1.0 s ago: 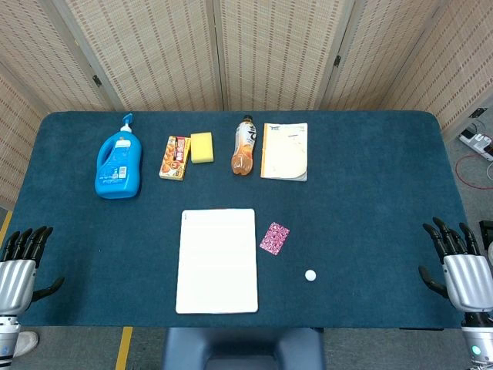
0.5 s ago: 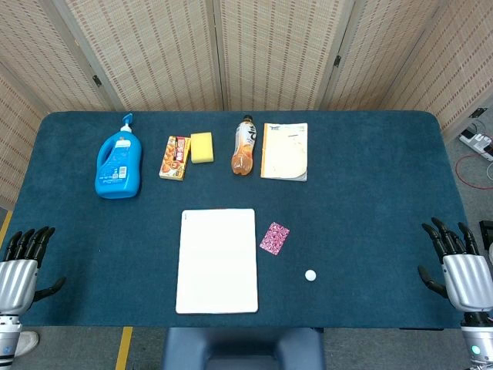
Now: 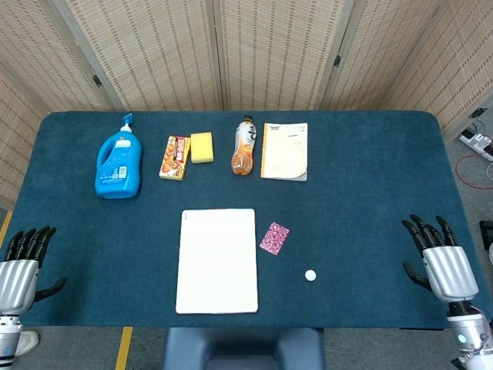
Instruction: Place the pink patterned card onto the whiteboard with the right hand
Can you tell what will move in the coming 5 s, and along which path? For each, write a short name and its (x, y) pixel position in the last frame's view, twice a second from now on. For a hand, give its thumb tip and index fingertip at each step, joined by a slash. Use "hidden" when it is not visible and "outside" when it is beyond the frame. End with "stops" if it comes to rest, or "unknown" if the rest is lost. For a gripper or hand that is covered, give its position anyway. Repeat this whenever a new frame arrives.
pink patterned card: (274, 238) (274, 238) (274, 238) (274, 238) (274, 238) (273, 237) (274, 235) (276, 235) (246, 251) (235, 253) (230, 254)
left robot hand: (65, 279)/(55, 228) (61, 282)/(50, 231) (59, 282)/(46, 232) (57, 283)/(44, 233) (55, 283)/(41, 234) (55, 283)/(41, 233) (55, 283)/(42, 234) (57, 283)/(43, 234) (56, 282)/(42, 233) (55, 282)/(41, 233) (58, 282)/(45, 232)
right robot hand: (404, 263)/(402, 221) (342, 251)/(328, 224) (305, 246)/(289, 224) (285, 242)/(271, 224) (278, 240)/(266, 227) (277, 238)/(265, 224) (278, 237)/(267, 224) (280, 237)/(269, 222) (252, 251)/(237, 236) (251, 255)/(228, 232) (283, 266)/(261, 243)

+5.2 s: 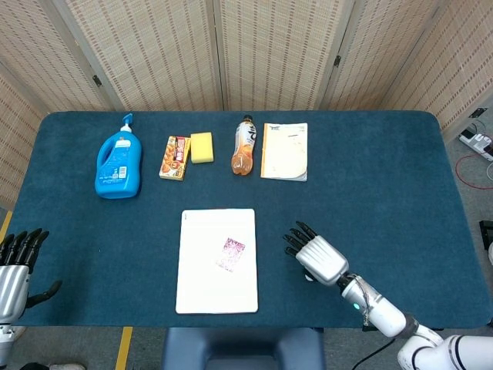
small white round magnet: (310, 275) (310, 275) (311, 276) (311, 277) (310, 277) (285, 269) (255, 260) (234, 255) stops
left robot hand: (60, 281)/(49, 232) (65, 282)/(54, 232) (64, 282)/(54, 232) (63, 283)/(52, 233) (61, 283)/(51, 234) (59, 284)/(48, 234) (55, 284)/(43, 235) (51, 285)/(38, 235) (53, 283)/(41, 233) (64, 278)/(53, 229) (72, 275)/(62, 226)
right robot hand: (305, 272)/(286, 251) (322, 284)/(307, 266) (320, 283)/(307, 268) (317, 282)/(306, 269) (314, 281)/(303, 269) (290, 274)/(277, 261) (259, 265)/(245, 251) (238, 260)/(223, 244) (255, 252)/(237, 233) (320, 246)/(305, 217) (377, 254)/(369, 217)

